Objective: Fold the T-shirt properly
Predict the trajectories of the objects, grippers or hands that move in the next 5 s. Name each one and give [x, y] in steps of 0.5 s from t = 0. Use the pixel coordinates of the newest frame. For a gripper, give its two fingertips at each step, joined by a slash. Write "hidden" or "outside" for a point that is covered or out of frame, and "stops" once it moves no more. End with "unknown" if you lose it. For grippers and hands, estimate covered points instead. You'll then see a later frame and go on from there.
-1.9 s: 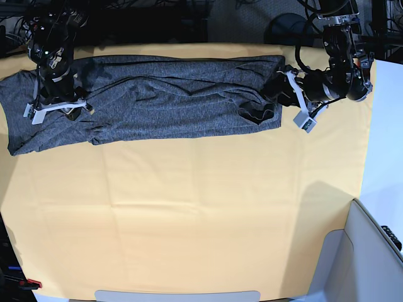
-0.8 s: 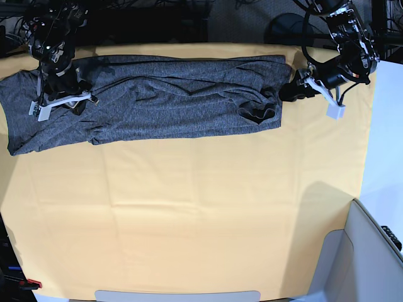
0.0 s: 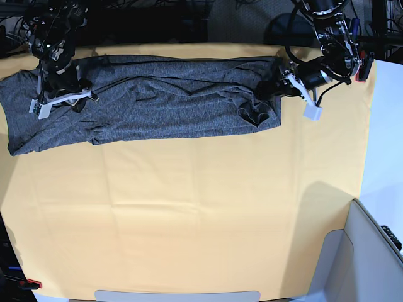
dark grey T-shirt: [134, 101] [133, 101] [132, 101] [108, 102] [95, 103] [88, 103] stops
robot's left gripper: [263, 92]/[256, 91] [260, 91]/[252, 90] [250, 93]/[249, 92] [194, 105]/[193, 104] [135, 99]/[134, 99] [108, 98]/[107, 97] [107, 105]/[106, 104] [104, 112]/[103, 111] [108, 113]/[101, 104] [137, 135]/[133, 128] [175, 104]/[175, 103]
robot's right gripper: [88, 107]/[79, 102] [88, 106]/[80, 101] [83, 105]/[74, 100] [37, 98]/[30, 91] [21, 86]/[15, 80] [22, 84]/[16, 78] [26, 83]/[20, 76] [27, 83]/[20, 76] [29, 81]/[23, 74] [33, 80]/[27, 73] [68, 111]/[67, 110]

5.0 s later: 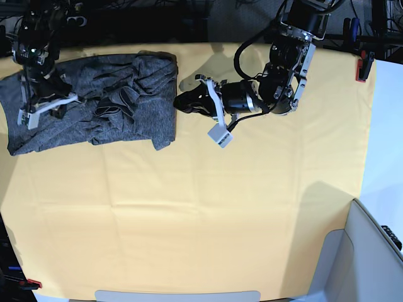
robot's left gripper: [175, 104]/[175, 103] [191, 96]/[191, 96] [200, 90]/[200, 90] [200, 83]/[199, 83] [200, 83]/[200, 83] [187, 95]/[187, 94] [155, 100]/[154, 99] [163, 98]/[163, 97] [173, 102]/[173, 102] stops
robot's right gripper: [68, 111]/[67, 110] [149, 135]/[149, 134] [153, 109]/[152, 108] [131, 85]/[130, 85] [106, 75]/[106, 75] [117, 78]/[116, 78] [122, 76]/[121, 76] [119, 72]/[119, 71] [113, 61]/[112, 61] [106, 67]/[106, 66] [91, 68]/[91, 68]

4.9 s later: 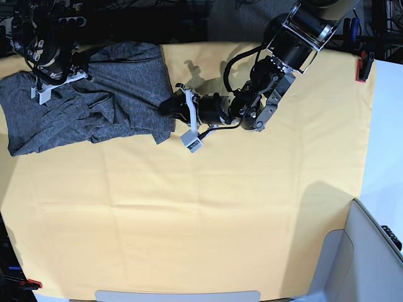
robot's left gripper: [172, 104]/[172, 104] [174, 104]/[174, 104] [174, 104]/[174, 104] [174, 104]/[174, 104] [174, 105]/[174, 105] [174, 104]/[173, 104] [172, 104]/[172, 104] [185, 126]/[178, 119] [193, 122]/[185, 114] [193, 117]/[186, 110] [193, 117]/[186, 110]
robot's right gripper: [91, 71]/[91, 71] [75, 65]/[74, 65] [89, 100]/[89, 99] [136, 93]/[135, 93] [117, 93]/[117, 92] [81, 122]/[80, 122] [61, 152]/[60, 152] [18, 134]/[18, 134] outside outside [10, 133]/[2, 122]

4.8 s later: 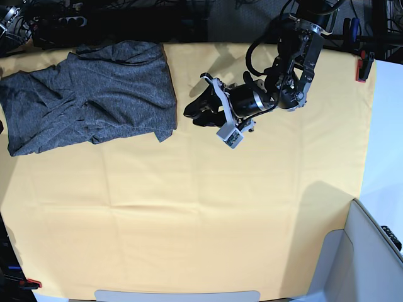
dark grey T-shirt: [88, 97] [88, 97] [88, 97] [88, 97] [89, 97] [89, 97] [90, 97] [100, 96] [111, 95] [121, 95] [127, 94]
robot's right gripper: [3, 131]/outside [16, 131]/[8, 119] [22, 125]/[9, 117] [29, 120]/[14, 115] [37, 112]/[20, 111] [40, 112]/[24, 110] [36, 114]/[33, 114] [57, 108]/[56, 108] [80, 114]/[79, 114] [134, 103]/[133, 104] [171, 94]/[170, 95]

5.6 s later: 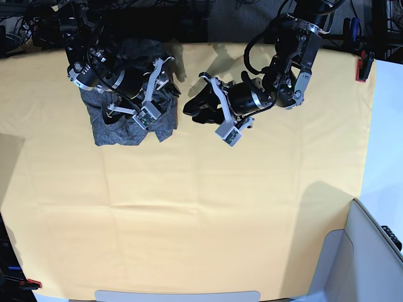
robot's left gripper: [193, 115]/[186, 108] [197, 116]/[190, 108] [201, 102]/[194, 94] [201, 103]/[193, 95] [204, 102]/[197, 94] [207, 100]/[200, 93] [201, 103]/[198, 99] [164, 104]/[164, 103] [157, 88]/[156, 87] [139, 88]/[139, 87] [132, 100]/[132, 99]
robot's right gripper: [178, 88]/[162, 102] [187, 102]/[165, 121] [131, 95]/[130, 95] [108, 94]/[107, 94] [144, 72]/[144, 72] [179, 73]/[179, 74] [138, 122]/[137, 122] [89, 87]/[88, 87] [121, 72]/[121, 72] [126, 76]/[125, 76] [127, 75]/[126, 75]

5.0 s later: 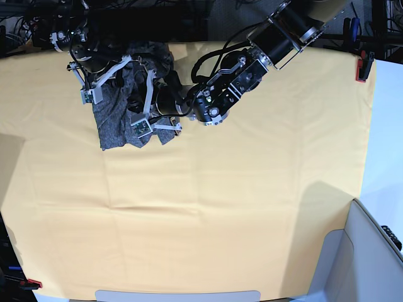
robot's left gripper: [132, 100]/[132, 99] [141, 108]/[141, 107] [152, 122]/[151, 121] [170, 129]/[170, 128] [151, 118]/[151, 117] [155, 111]/[155, 110] [188, 150]/[188, 150] [204, 149]/[203, 148] [206, 141]/[205, 140] [205, 135]/[204, 134] [205, 131]/[204, 131]
robot's right gripper: [127, 75]/[126, 75] [128, 75]/[127, 76] [128, 76]/[127, 76] [127, 75]/[126, 75] [127, 75]/[127, 75] [127, 75]/[127, 75] [127, 75]/[126, 75] [127, 76]/[126, 76] [127, 78]/[126, 78] [125, 109]/[125, 109] [116, 159]/[115, 159]

